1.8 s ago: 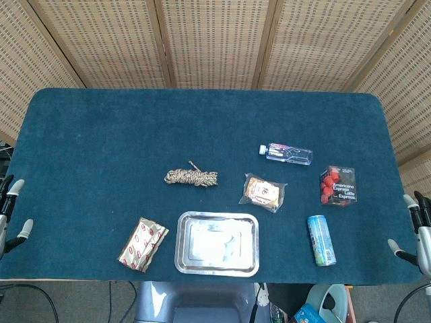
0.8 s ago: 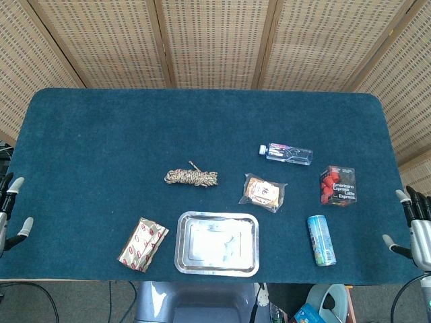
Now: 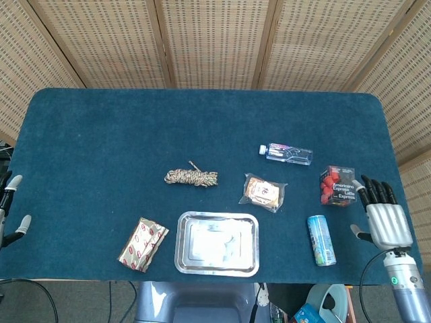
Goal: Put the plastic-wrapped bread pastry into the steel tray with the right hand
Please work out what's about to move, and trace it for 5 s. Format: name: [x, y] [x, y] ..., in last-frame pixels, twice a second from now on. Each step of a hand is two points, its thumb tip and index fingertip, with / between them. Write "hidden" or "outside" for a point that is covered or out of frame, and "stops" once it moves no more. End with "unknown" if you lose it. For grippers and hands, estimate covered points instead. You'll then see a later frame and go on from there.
plastic-wrapped bread pastry: [263, 193] [263, 193] [263, 193] [263, 193] [263, 193] [263, 193] [263, 194] [263, 194] [262, 196] [259, 198] [255, 204]
left robot hand: [28, 216]/[20, 176] [31, 214]/[24, 174] [31, 212]/[25, 172] [31, 211]/[25, 171] [29, 211]/[23, 171] [28, 210]/[21, 171] [25, 209]/[19, 170] [25, 209]/[18, 170] [27, 208]/[20, 169] [34, 206]/[30, 167] [37, 206]/[33, 167]
right robot hand: [352, 226]/[354, 181] [326, 219]/[317, 174] [309, 217]/[300, 174] [291, 215]/[282, 175] [272, 212]/[261, 173] [267, 211]/[257, 173] [267, 209]/[257, 174] [268, 208]/[257, 177] [268, 209]/[256, 181] [265, 210]/[254, 182] [261, 216]/[248, 189]

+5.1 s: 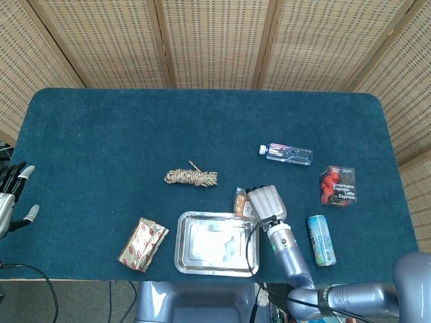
plastic-wrapped bread pastry: [254, 205] [251, 209] [236, 227] [222, 238] [218, 240] [223, 238] stops
left robot hand: [37, 206]/[34, 167] [34, 208]/[29, 169] [28, 214]/[20, 174] [22, 218]/[12, 178] [21, 218]/[10, 179] [19, 217]/[7, 177] [14, 220]/[2, 180] [14, 221]/[2, 181] [16, 223]/[4, 183] [31, 221]/[22, 181] [50, 217]/[46, 177]
right robot hand: [260, 217]/[246, 191] [257, 221]/[243, 194] [244, 238]/[227, 211] [232, 248]/[212, 223] [228, 250]/[206, 226] [229, 248]/[207, 220] [234, 250]/[211, 222] [243, 244]/[223, 213] [264, 225]/[244, 194] [323, 202]/[313, 170] [377, 204]/[382, 172]

